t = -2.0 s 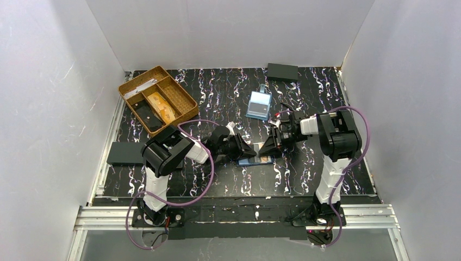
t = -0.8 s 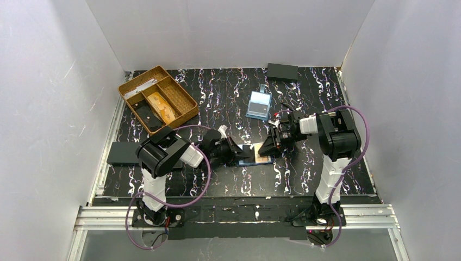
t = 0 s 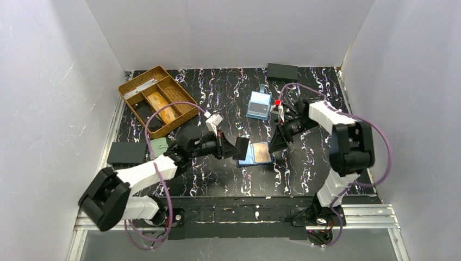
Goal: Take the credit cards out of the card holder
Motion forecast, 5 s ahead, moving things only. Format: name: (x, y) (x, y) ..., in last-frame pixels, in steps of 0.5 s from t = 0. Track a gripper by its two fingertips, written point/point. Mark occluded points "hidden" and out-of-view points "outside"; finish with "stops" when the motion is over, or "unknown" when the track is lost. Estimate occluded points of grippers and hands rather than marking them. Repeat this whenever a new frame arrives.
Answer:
black credit card: (241, 149) (250, 152) (253, 154) (255, 152) (259, 134) (257, 135) (258, 134) (245, 140) (231, 144) (204, 136) (174, 125)
robot's left gripper: (241, 151)/(241, 151) (249, 156)/(250, 157) (252, 156)/(252, 156) (233, 146)/(245, 147) (240, 153)/(244, 136) (255, 143)/(255, 128) (260, 132)/(260, 132) (245, 133)/(245, 133) (231, 145)/(232, 145) (208, 135)/(209, 135) (174, 118)/(175, 118)
robot's right gripper: (268, 151)/(269, 147) (258, 156)/(256, 138) (255, 151)/(254, 146) (257, 150)/(257, 150) (262, 133)/(262, 133) (260, 135)/(260, 135) (265, 147)/(259, 134) (272, 163)/(264, 139) (271, 158)/(271, 141) (272, 157)/(274, 142) (273, 156)/(276, 140)

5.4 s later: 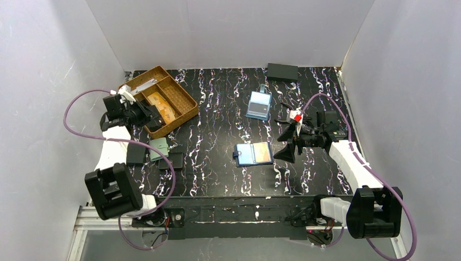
robot's left gripper: (156, 115)/(157, 114) (150, 113)/(150, 112) (150, 114)/(150, 113) (144, 115)/(147, 113) (135, 110)/(145, 100) (158, 124)/(164, 109) (198, 142)/(209, 138) (211, 155)/(223, 152) (227, 166)/(240, 164) (232, 164)/(246, 164) (237, 164)/(250, 163)
robot's right gripper: (273, 156)/(277, 140) (274, 155)/(278, 140) (275, 154)/(279, 139) (276, 154)/(280, 138) (276, 153)/(281, 138) (279, 153)/(284, 137) (281, 154)/(286, 139) stops

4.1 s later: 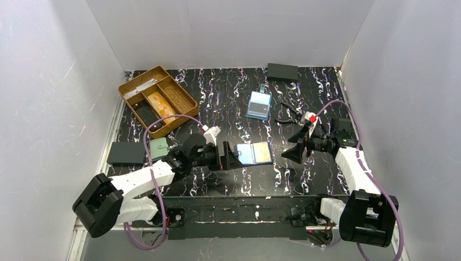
robot's left gripper: (229, 165)/(243, 165) (233, 164)/(246, 164) (239, 163)/(253, 162) (248, 160)/(260, 158) (253, 160)/(257, 158) (254, 159)/(257, 158) (255, 159)/(256, 158) (256, 159)/(257, 158) (256, 159)/(258, 158) (251, 160)/(256, 158) (249, 157)/(255, 152)
robot's right gripper: (281, 153)/(288, 140) (281, 153)/(288, 140) (280, 151)/(287, 142) (267, 146)/(272, 144) (265, 146)/(270, 147) (264, 147)/(269, 149) (263, 147)/(269, 149) (261, 147)/(266, 149) (257, 148)/(260, 150) stops

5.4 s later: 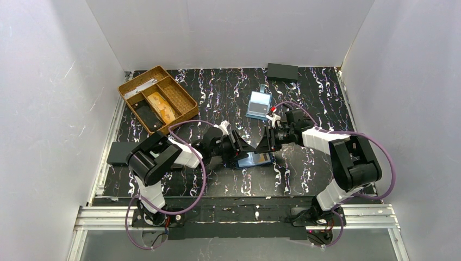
blue card holder: (254, 156) (254, 156) (254, 156) (254, 156) (254, 156) (254, 155) (254, 155) (254, 148) (254, 142) stops
orange credit card: (255, 150) (255, 150) (255, 150) (255, 151) (251, 152) (247, 153) (247, 154) (249, 146) (252, 141) (254, 141) (257, 143)
robot's left gripper: (248, 155)/(254, 149) (246, 156)/(252, 149) (246, 155)/(251, 149) (254, 150)/(259, 145) (248, 156)/(254, 149) (245, 157)/(250, 151) (245, 155)/(246, 154) (247, 148)/(248, 148) (250, 143)/(250, 143) stops
robot's right gripper: (254, 152)/(256, 152) (246, 156)/(248, 156) (253, 150)/(256, 150) (257, 151)/(262, 151) (251, 157)/(254, 156) (253, 154)/(257, 153) (254, 153)/(257, 152) (257, 144)/(260, 144) (258, 141)/(261, 142) stops

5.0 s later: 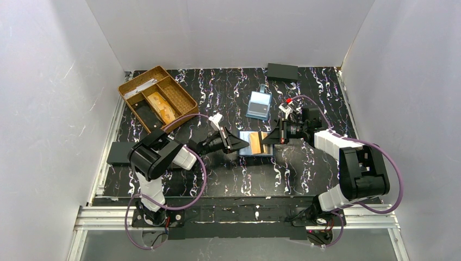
orange credit card: (257, 143) (264, 147) (267, 142) (273, 139) (275, 145) (274, 149) (271, 157) (269, 160) (267, 161) (266, 159) (261, 159)
robot's left gripper: (249, 143)/(249, 143) (234, 157)/(235, 156) (231, 143)/(235, 141) (218, 145)/(222, 137) (229, 148)/(231, 136) (240, 157)/(244, 144) (250, 166)/(255, 150) (264, 164)/(267, 149) (265, 159)/(266, 158) (268, 154)/(268, 153) (255, 154)/(255, 154)
robot's right gripper: (262, 141)/(262, 141) (269, 147)/(269, 147) (271, 140)/(271, 140) (277, 138)/(277, 138) (280, 145)/(280, 145) (280, 148)/(280, 148) (277, 157)/(277, 157) (274, 160)/(274, 160) (273, 161)/(273, 161) (276, 176)/(271, 156) (275, 161)/(276, 141)

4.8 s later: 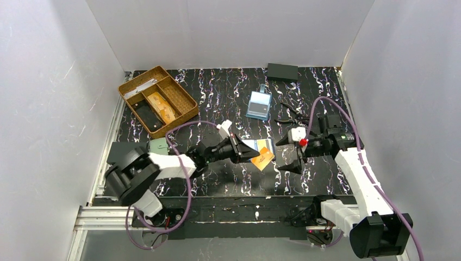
orange credit card: (263, 159) (258, 160) (254, 162) (254, 161) (253, 153) (253, 135) (258, 124) (260, 125) (261, 125) (260, 126) (249, 133)
robot's left gripper: (259, 154)/(260, 153) (251, 156)/(251, 156) (252, 156)/(253, 156) (253, 155)/(254, 155) (235, 154)/(244, 154) (235, 147)/(238, 141) (244, 136)/(245, 127) (255, 134)/(256, 125) (259, 132)/(260, 126) (262, 127)/(262, 127) (250, 135)/(250, 135)
robot's right gripper: (277, 168)/(275, 146) (271, 160)/(270, 146) (263, 161)/(262, 150) (260, 157)/(260, 157) (260, 151)/(260, 151) (260, 129)/(260, 129) (265, 126)/(265, 126) (266, 126)/(266, 126) (266, 125)/(266, 125) (267, 126)/(267, 126) (265, 125)/(271, 128)

